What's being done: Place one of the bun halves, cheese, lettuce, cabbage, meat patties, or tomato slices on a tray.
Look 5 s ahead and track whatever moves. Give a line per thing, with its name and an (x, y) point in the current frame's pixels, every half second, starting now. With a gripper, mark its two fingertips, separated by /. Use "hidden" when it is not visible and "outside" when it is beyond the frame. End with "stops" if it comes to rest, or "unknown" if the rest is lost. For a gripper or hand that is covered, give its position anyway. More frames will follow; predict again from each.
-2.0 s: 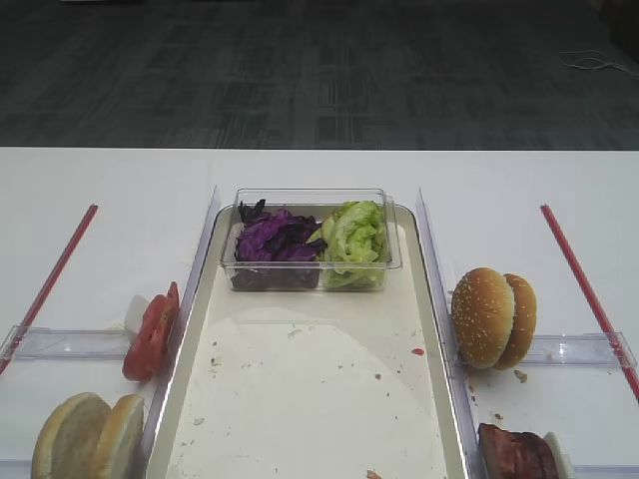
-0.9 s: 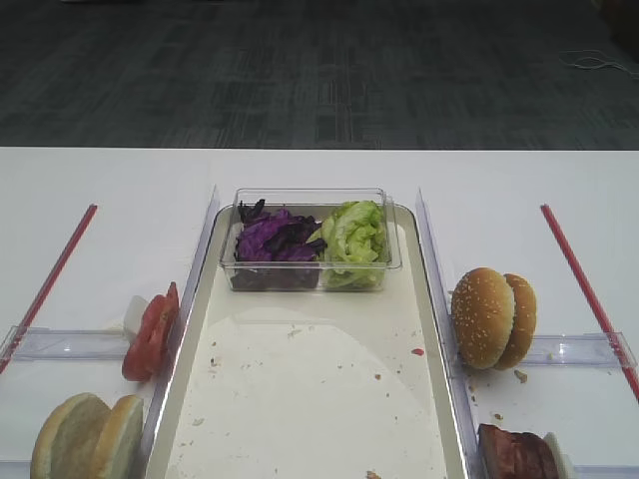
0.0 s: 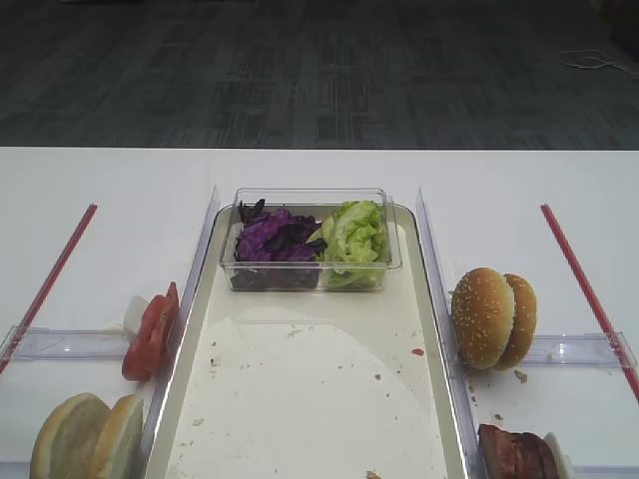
robot's left gripper: outside outside outside outside (39, 421)/(112, 439) (55, 438)/(130, 453) (58, 440)/(134, 454) (82, 473)/outside (115, 450)/(182, 462) (108, 455)/(171, 468) (104, 458)/(166, 472)

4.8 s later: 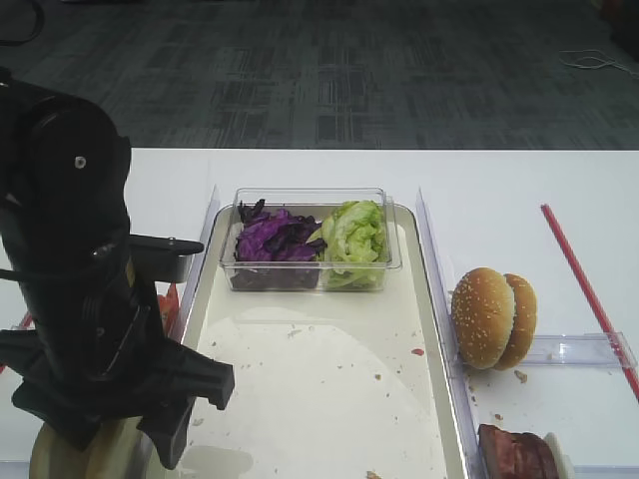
plain bun half: (118, 445) (118, 447) (113, 448) (108, 449) (104, 450) (100, 449) (119, 424) (134, 409) (169, 405) (264, 405) (313, 383)
robot's left gripper: (105, 453)/(167, 467) (107, 466)/(161, 477) (94, 467)/(126, 475) (99, 468)/(111, 471) (98, 466)/(109, 469) (91, 468)/(102, 471) (115, 418)/(126, 420) (129, 395)/(140, 397) (162, 403)/(172, 405) (266, 405)/(275, 405) (321, 372)/(328, 370)

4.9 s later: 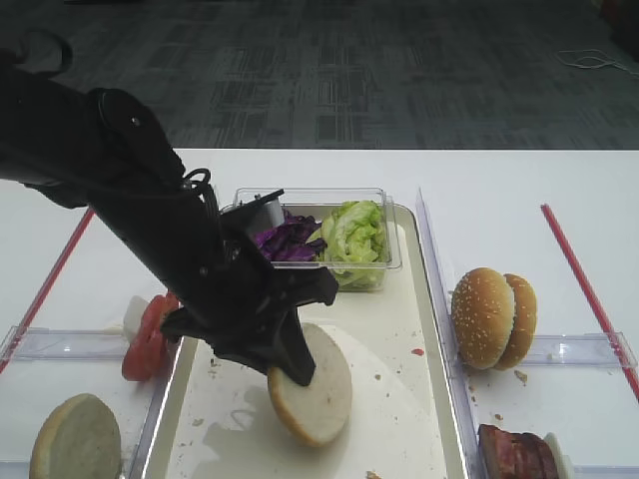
plain bun half: (310, 384) (322, 379) (324, 383) (322, 384) (321, 382) (317, 378) (319, 386) (326, 397) (335, 406) stops
robot's left gripper: (307, 381)/(315, 380) (326, 371)/(333, 370) (321, 377)/(328, 376) (321, 379)/(327, 378) (320, 377)/(327, 376) (314, 372)/(320, 371) (311, 374)/(323, 371) (296, 384)/(313, 381) (282, 365)/(300, 363) (236, 337)/(256, 337) (199, 289)/(238, 291)

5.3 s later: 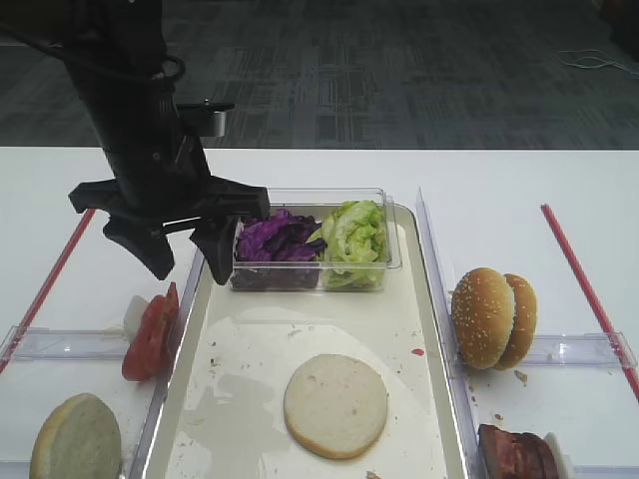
robot's left gripper: (184, 277)/(227, 280) (162, 269)/(204, 275) (113, 251)/(156, 254) (39, 216)/(84, 216) (16, 186)/(63, 189) outside outside outside outside stops

